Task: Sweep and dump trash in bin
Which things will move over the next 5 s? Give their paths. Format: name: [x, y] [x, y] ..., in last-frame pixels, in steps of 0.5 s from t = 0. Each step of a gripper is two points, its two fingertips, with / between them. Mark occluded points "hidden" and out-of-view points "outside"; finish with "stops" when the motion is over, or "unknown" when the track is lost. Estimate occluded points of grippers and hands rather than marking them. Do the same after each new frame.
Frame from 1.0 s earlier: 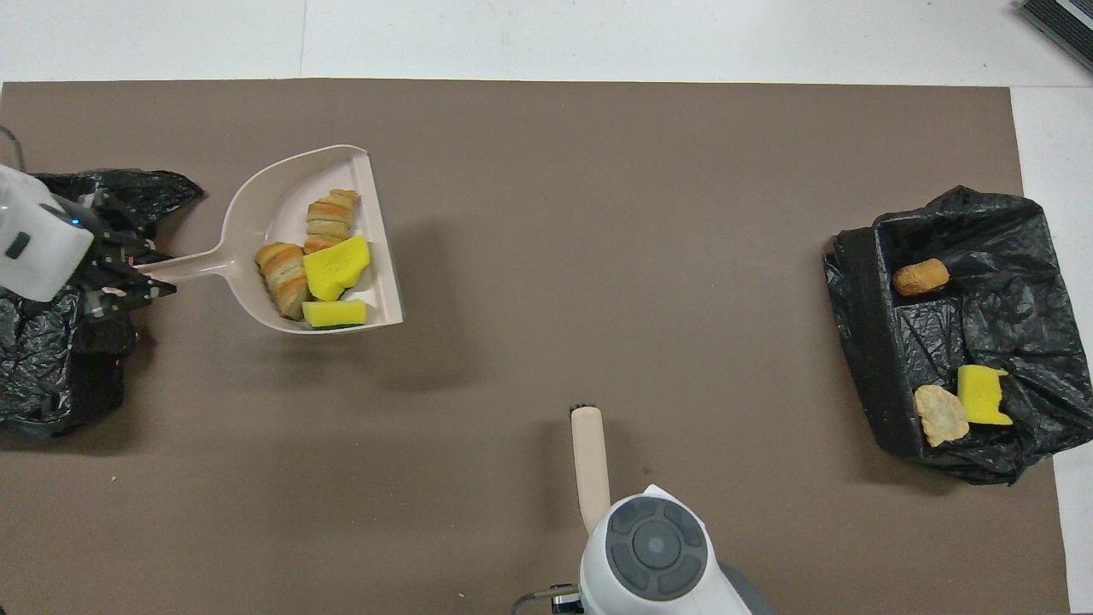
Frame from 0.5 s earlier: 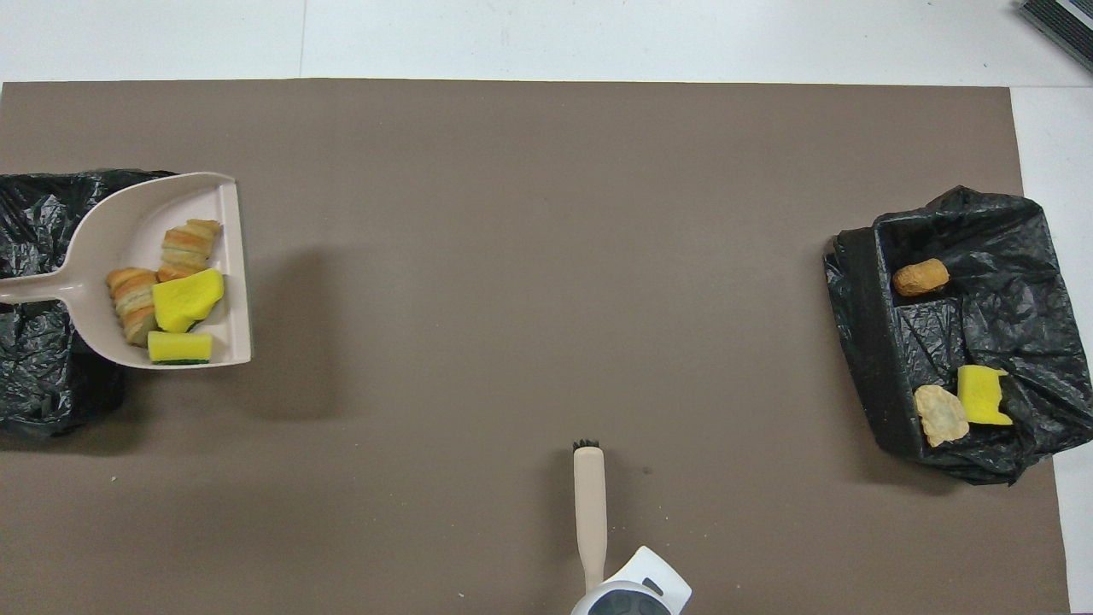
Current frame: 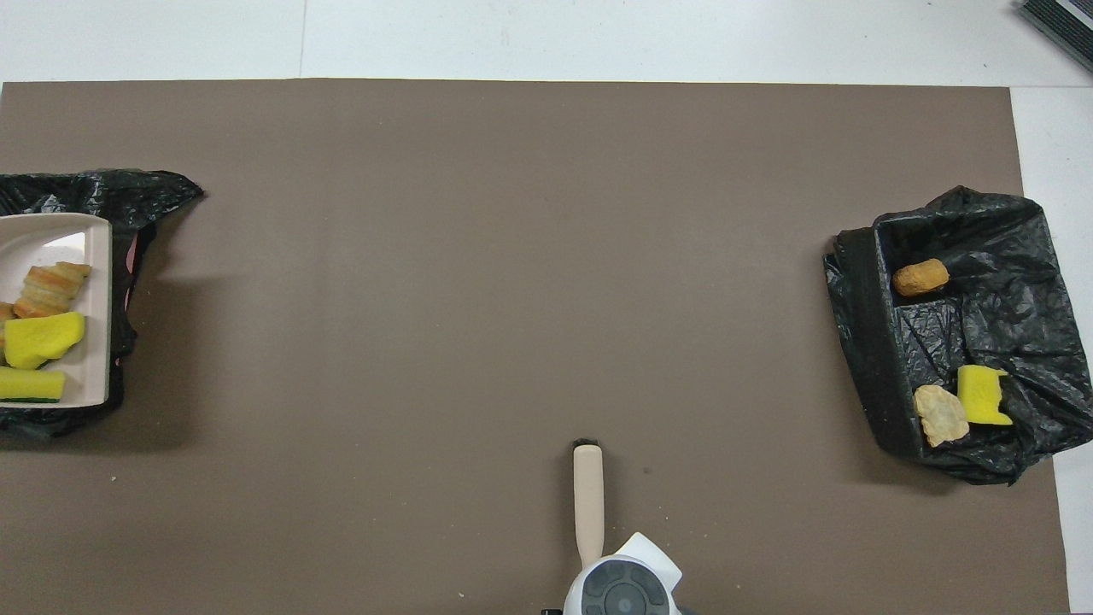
beige dustpan: [38, 311] [7, 309] hidden hidden [7, 328] [27, 303] [95, 264] [208, 235] [354, 206] [480, 229] [551, 252]
striped bread roll: [51, 289] [7, 282] [22, 289] [36, 294] [36, 294] hidden hidden [36, 294] hidden [36, 294] [36, 294]
large yellow sponge piece: [43, 338] [3, 330] [31, 330] [36, 337] [36, 337] [36, 337] [36, 337] [36, 337] hidden [36, 337] [36, 337]
robot's left gripper: outside outside outside outside outside outside outside [125, 330]/[96, 320] [310, 307]/[282, 303] [469, 333]/[444, 331] [568, 349]/[546, 351]
robot's right gripper: outside [610, 606]/[554, 608] [687, 413]/[618, 402] [745, 319]/[670, 304] [793, 276]/[713, 257] [929, 259]/[831, 234] [1026, 307]/[918, 285] [1018, 315]/[911, 295] [1017, 317]/[911, 298] [1034, 312]/[928, 297] [1043, 311]/[936, 297]

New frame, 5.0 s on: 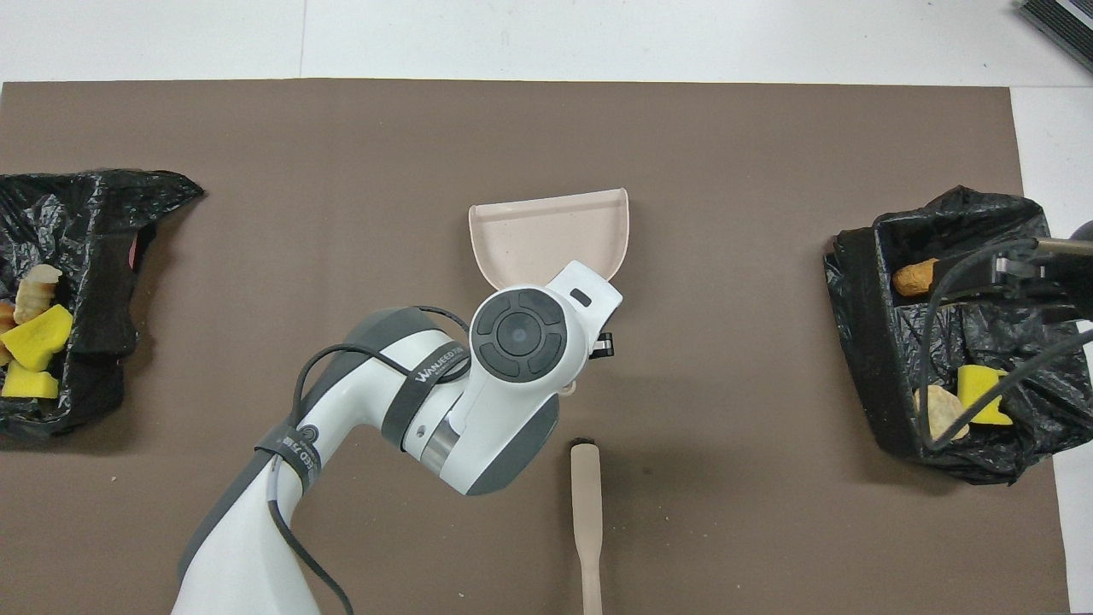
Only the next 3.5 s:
robot's left gripper: [569, 349]/[547, 351] [583, 340]/[536, 348] [493, 272]/[425, 285] [350, 212]/[277, 225] [204, 221]/[126, 221] [156, 246]/[72, 245] [113, 283]/[18, 277] [105, 299]/[9, 294]

